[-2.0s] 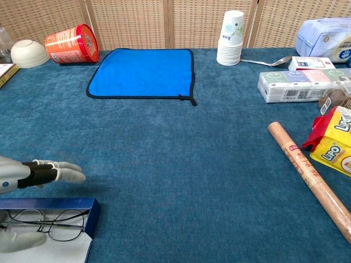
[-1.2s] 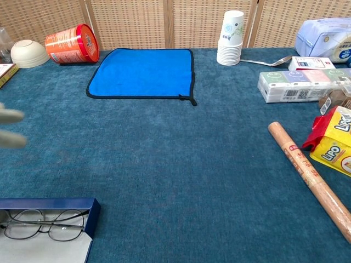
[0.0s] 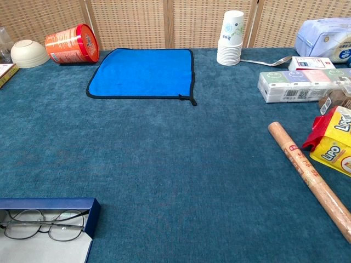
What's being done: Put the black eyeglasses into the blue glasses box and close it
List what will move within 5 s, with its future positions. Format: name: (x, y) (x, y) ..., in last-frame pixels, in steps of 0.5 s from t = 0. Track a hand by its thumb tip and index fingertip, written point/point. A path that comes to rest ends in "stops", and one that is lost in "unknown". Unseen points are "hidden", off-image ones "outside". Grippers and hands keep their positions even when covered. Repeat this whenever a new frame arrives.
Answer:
blue glasses box: (44, 233) (44, 233) (44, 233) (44, 233) (46, 232) (51, 227) (54, 224) (58, 216) stops
black eyeglasses: (44, 225) (44, 225) (44, 225) (44, 225) (46, 223) (54, 216) (57, 214) (62, 211) (62, 210) (62, 208) (62, 205)
five-fingered robot hand: outside outside outside (3, 261)/(3, 233) (14, 255)/(13, 228) (15, 240)/(12, 213) (18, 226)/(16, 192) (29, 220)/(35, 174) (10, 245)/(39, 183) (2, 246)/(34, 186) (0, 229)/(25, 179)

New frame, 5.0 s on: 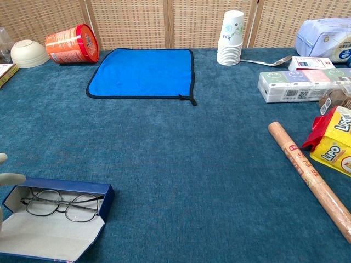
blue glasses box: (56, 217) (58, 207) (65, 192) (64, 190) (67, 186) (67, 186) (67, 187) (67, 187) (67, 187) (67, 187) (70, 185)
black eyeglasses: (62, 205) (65, 201) (70, 191) (70, 191) hidden hidden hidden hidden hidden hidden hidden
five-fingered robot hand: (0, 229)/(25, 179) (0, 211)/(19, 163) (5, 210)/(22, 150) (13, 193)/(25, 139) (24, 179)/(32, 131) (32, 162)/(39, 119) (43, 156)/(49, 118) (46, 124)/(55, 100) (35, 184)/(60, 131) (51, 197)/(82, 145) (60, 197)/(81, 160)

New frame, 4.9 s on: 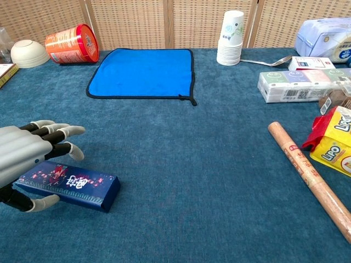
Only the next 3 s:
blue glasses box: (69, 185) (74, 182) (78, 173) stops
five-fingered robot hand: (58, 198)/(81, 158) (66, 192)/(83, 155) (59, 167)/(84, 107) (36, 134)/(50, 66) outside outside outside

